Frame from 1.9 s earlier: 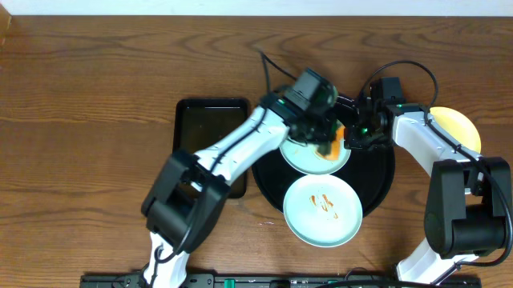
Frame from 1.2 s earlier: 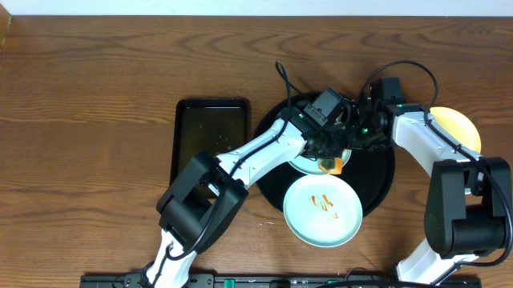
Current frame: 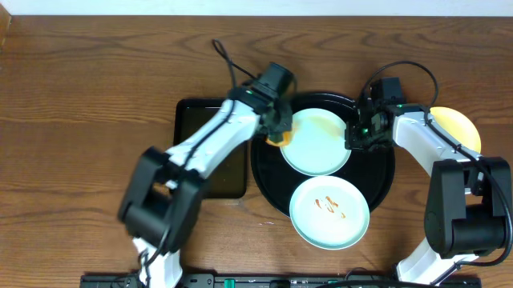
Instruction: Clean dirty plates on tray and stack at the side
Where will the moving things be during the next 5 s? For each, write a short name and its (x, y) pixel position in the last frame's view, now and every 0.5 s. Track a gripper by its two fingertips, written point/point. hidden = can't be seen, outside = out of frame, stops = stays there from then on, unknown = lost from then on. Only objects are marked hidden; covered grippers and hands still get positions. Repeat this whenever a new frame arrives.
orange and green sponge: (278, 135) (228, 125) (208, 121) stops
pale green plate: (315, 142) (324, 126) (327, 122) (331, 123) (335, 122) (375, 112) (426, 112) (450, 131) (446, 139) stops
robot's left gripper: (280, 124)/(281, 124) (228, 113)/(229, 113) (204, 111)/(206, 111) stops
robot's right gripper: (349, 142)/(349, 142) (359, 120)/(359, 120) (360, 103)/(360, 103) (361, 100)/(361, 100) (364, 99)/(364, 99) (406, 99)/(406, 99) (471, 125)/(471, 125) (491, 130)/(499, 137) (456, 126)/(471, 140) (367, 168)/(385, 174) (349, 190)/(362, 192)

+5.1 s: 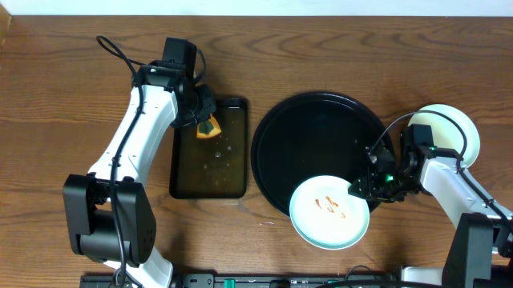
orange and green sponge: (208, 124) (208, 124) (219, 122) (230, 120) (282, 130) (322, 149) (318, 153) (314, 159) (320, 166) (309, 151) (279, 148)
pale blue plate: (329, 213) (326, 210) (323, 182) (320, 155) (316, 152) (316, 155) stops
robot's left gripper: (204, 115)/(206, 114) (204, 115)/(205, 115) (204, 115)/(205, 115) (215, 112)/(217, 112) (287, 118)/(288, 118) (330, 143)/(332, 143) (317, 150)/(318, 150) (306, 146)/(307, 146) (330, 172)/(331, 173) (313, 141)/(315, 141) (285, 142)/(286, 143)
robot's right gripper: (350, 192)/(361, 194) (353, 195)/(358, 196) (355, 191)/(355, 191) (355, 155)/(355, 155) (348, 156)/(348, 156) (349, 159)/(349, 159) stops

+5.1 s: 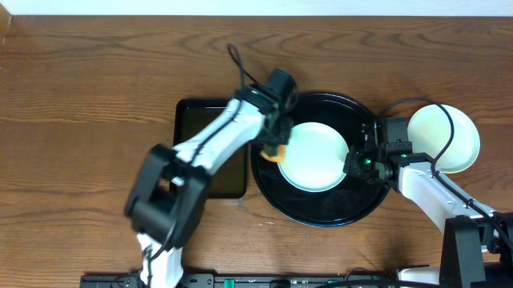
orange and green sponge: (273, 149) (235, 119) (220, 132) (214, 138) (214, 144) (214, 153) (218, 144) stops
pale blue plate: (313, 157) (314, 152) (323, 149) (326, 147) (324, 150) (320, 152) (317, 137) (327, 146) (331, 134) (331, 125) (324, 129)
robot's left gripper: (279, 140)/(280, 141) (234, 108)/(236, 108) (213, 122)/(215, 122) (213, 127)/(215, 127) (214, 138)/(215, 138) (208, 144)/(223, 142) (213, 131)/(228, 131) (213, 144)/(224, 144) (221, 143)/(224, 143) (207, 127)/(225, 127) (208, 122)/(227, 122)
robot's right gripper: (348, 163)/(348, 163) (349, 150)/(349, 150) (358, 123)/(358, 123) (356, 143)/(370, 141) (356, 160)/(363, 161) (353, 152)/(353, 152) (353, 131)/(353, 131) (363, 139)/(363, 139) (365, 121)/(365, 121) (360, 106)/(360, 106) (349, 108)/(349, 108)

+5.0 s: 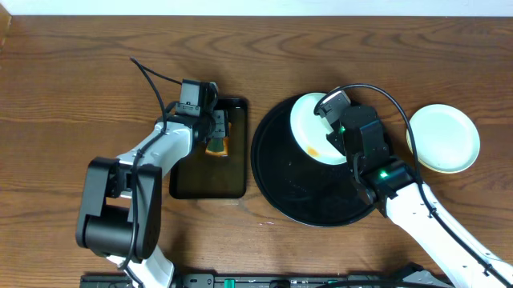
pale blue plate: (324, 129) (327, 134) (328, 126) (331, 129) (331, 130) (330, 127) (330, 121) (333, 124) (336, 125) (337, 120) (339, 115)
robot's left gripper: (208, 122)/(227, 122) (220, 125)/(221, 125) (209, 123)/(230, 123) (217, 128)/(221, 128) (209, 132)/(218, 132) (202, 118)/(217, 117) (216, 139)/(230, 138) (214, 127)/(231, 126) (214, 140)/(224, 139) (215, 151)/(223, 151) (207, 130)/(225, 129)
robot's right gripper: (349, 108)/(349, 108) (352, 112)/(352, 112) (355, 101)/(355, 101) (360, 112)/(360, 112) (360, 113)/(360, 113) (359, 107)/(359, 107) (360, 108)/(360, 108) (367, 109)/(367, 109) (367, 109)/(367, 109) (367, 109)/(367, 109) (372, 93)/(372, 93)

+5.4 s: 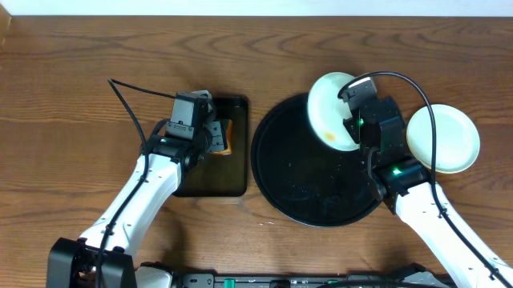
pale blue plate: (340, 111) (371, 104) (404, 116) (437, 134) (444, 138) stops
robot's left gripper: (206, 132)/(224, 131) (205, 132)/(224, 131) (205, 132)/(224, 131) (205, 132)/(224, 131) (192, 142)/(211, 140) (166, 156)/(196, 149) (158, 163)/(192, 158) (154, 168)/(189, 164) stops
robot's right gripper: (370, 95)/(370, 95) (402, 99)/(402, 99) (481, 131)/(481, 131) (475, 134)/(488, 152) (383, 123)/(412, 133) (362, 130)/(399, 133) (379, 149)/(422, 152) (385, 152)/(430, 155) (385, 152)/(430, 155) (384, 155)/(432, 153) (384, 156)/(432, 151)

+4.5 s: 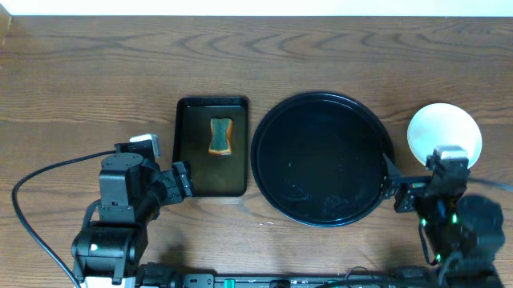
robot's left gripper: (154, 168)/(189, 164) (154, 168)/(189, 164) (154, 168)/(189, 164) (154, 168)/(189, 164) (154, 168)/(189, 164) (154, 168)/(189, 164) (146, 165)/(181, 160) (146, 161)/(180, 159) (145, 163)/(181, 164) stops
robot's right gripper: (384, 155)/(432, 153) (384, 156)/(432, 151) (373, 165)/(417, 163) stops

